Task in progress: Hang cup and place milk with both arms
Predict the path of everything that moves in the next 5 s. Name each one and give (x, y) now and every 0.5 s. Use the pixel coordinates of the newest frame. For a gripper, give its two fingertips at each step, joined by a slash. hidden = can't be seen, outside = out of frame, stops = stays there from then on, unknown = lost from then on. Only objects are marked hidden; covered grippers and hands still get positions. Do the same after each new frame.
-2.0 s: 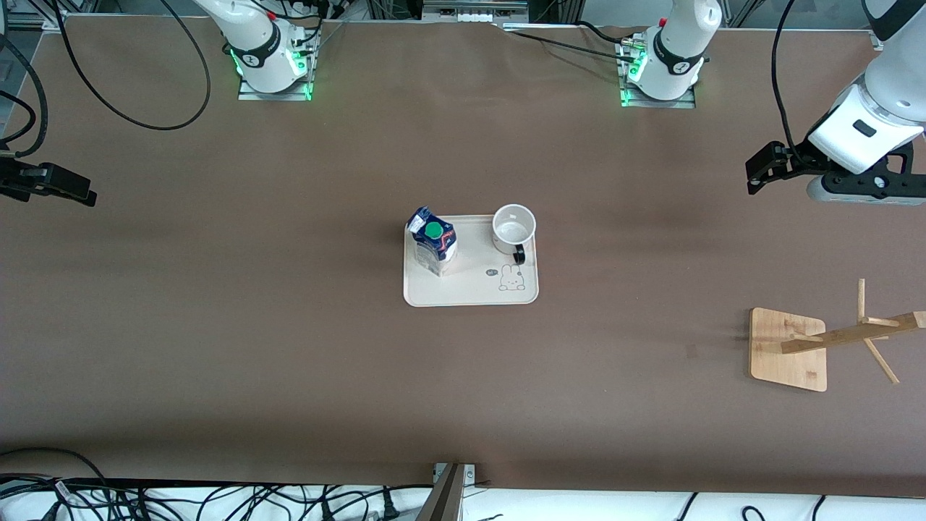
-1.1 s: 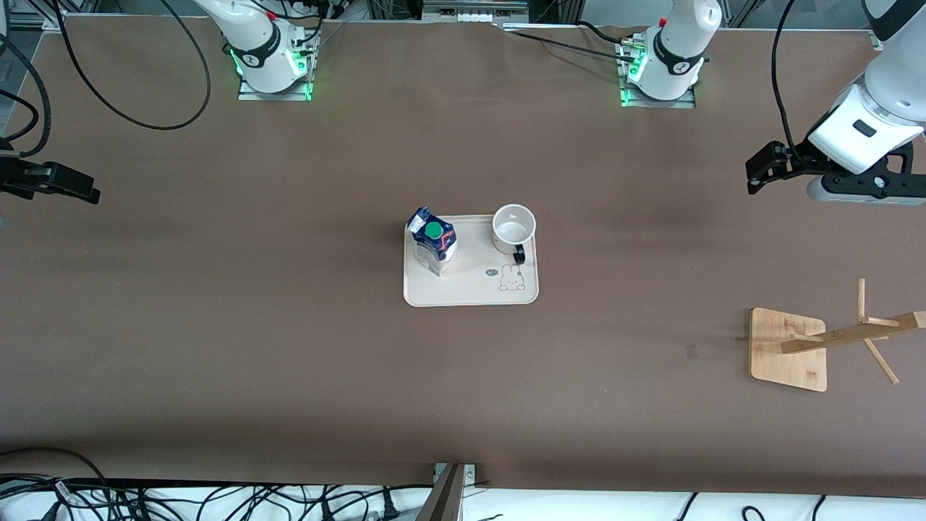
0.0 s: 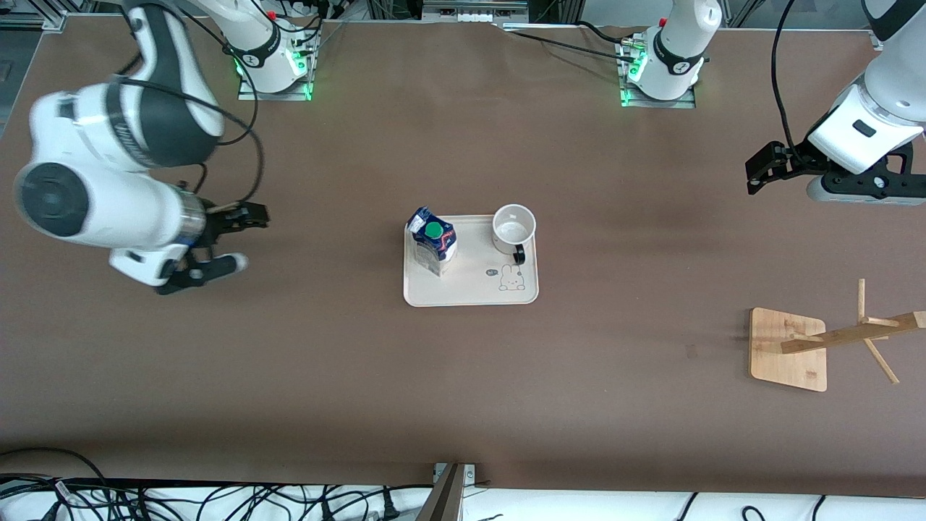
robot's right gripper: (214, 238)/(261, 223) (308, 242)/(347, 217) (342, 242)/(377, 214) (368, 230)/(401, 199) (392, 229)/(424, 199) (406, 239)/(439, 209) (408, 240)/(440, 211) (424, 238)/(454, 208) (424, 245)/(454, 215) stops

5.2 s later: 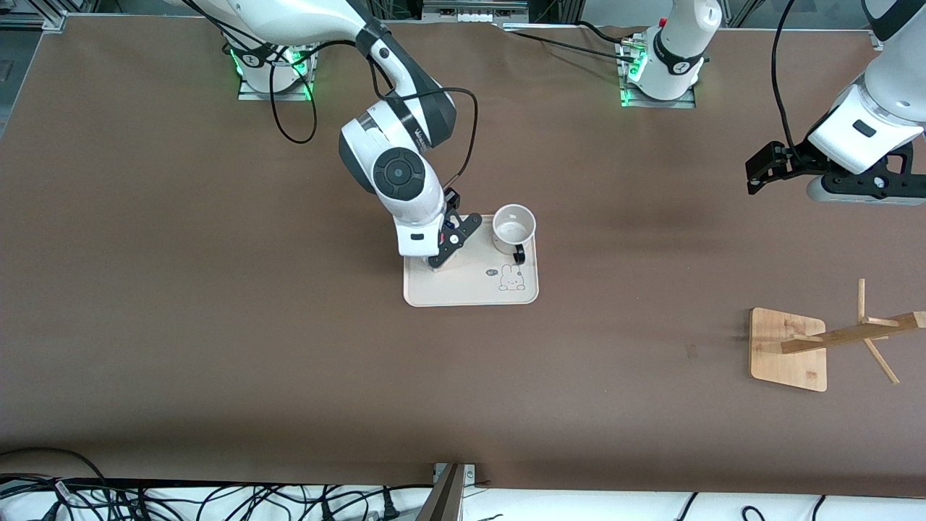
blue and white milk carton: (433, 240) (433, 235) (384, 236) (313, 229) (241, 221) (189, 219) (195, 230) (195, 240) stops
white smiley mug with black handle: (514, 230) (514, 230) (514, 230) (514, 230) (514, 230) (514, 230) (514, 230) (514, 230) (513, 232) (523, 237) (624, 269)
robot's left gripper: (752, 190)/(811, 192) (752, 190)/(811, 192) (750, 189)/(809, 192) (719, 197)/(777, 203) (631, 208)/(684, 212) (520, 223)/(565, 218) (485, 230)/(526, 223) (478, 230)/(502, 222) (488, 228)/(491, 227) (502, 228)/(505, 228) (614, 259)/(617, 259)
robot's right gripper: (424, 240)/(444, 220) (427, 228)/(439, 220) (381, 221)/(395, 214) (233, 228)/(250, 226) (173, 220)/(188, 222) (170, 218)/(185, 220) (179, 228)/(193, 230) (181, 238)/(194, 240) (180, 239)/(207, 242) (170, 234)/(209, 238) (136, 218)/(177, 222)

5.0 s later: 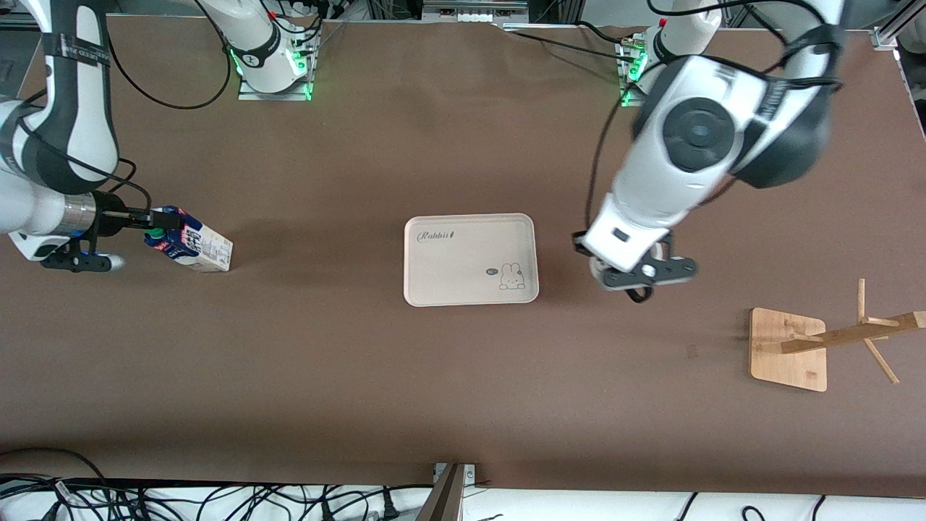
white smiley mug with black handle: (616, 268) (727, 287) (781, 289) (833, 289) (853, 294) (851, 302) (849, 310) (847, 316) (846, 323) stops
robot's left gripper: (603, 256)/(607, 255) (715, 271)/(719, 271) (784, 267)/(788, 268) (835, 268)/(839, 269) (846, 268)/(850, 269) (844, 271)/(853, 273) (824, 264)/(872, 273) (795, 249)/(850, 259) (775, 239)/(832, 250) (770, 210)/(829, 213) (769, 200)/(828, 201)
robot's right gripper: (139, 220)/(179, 223) (103, 199)/(145, 199) (29, 189)/(86, 187) (16, 220)/(82, 214) outside/(53, 202) outside/(46, 184) outside/(55, 178) (10, 173)/(73, 165) (5, 176)/(69, 168) stops

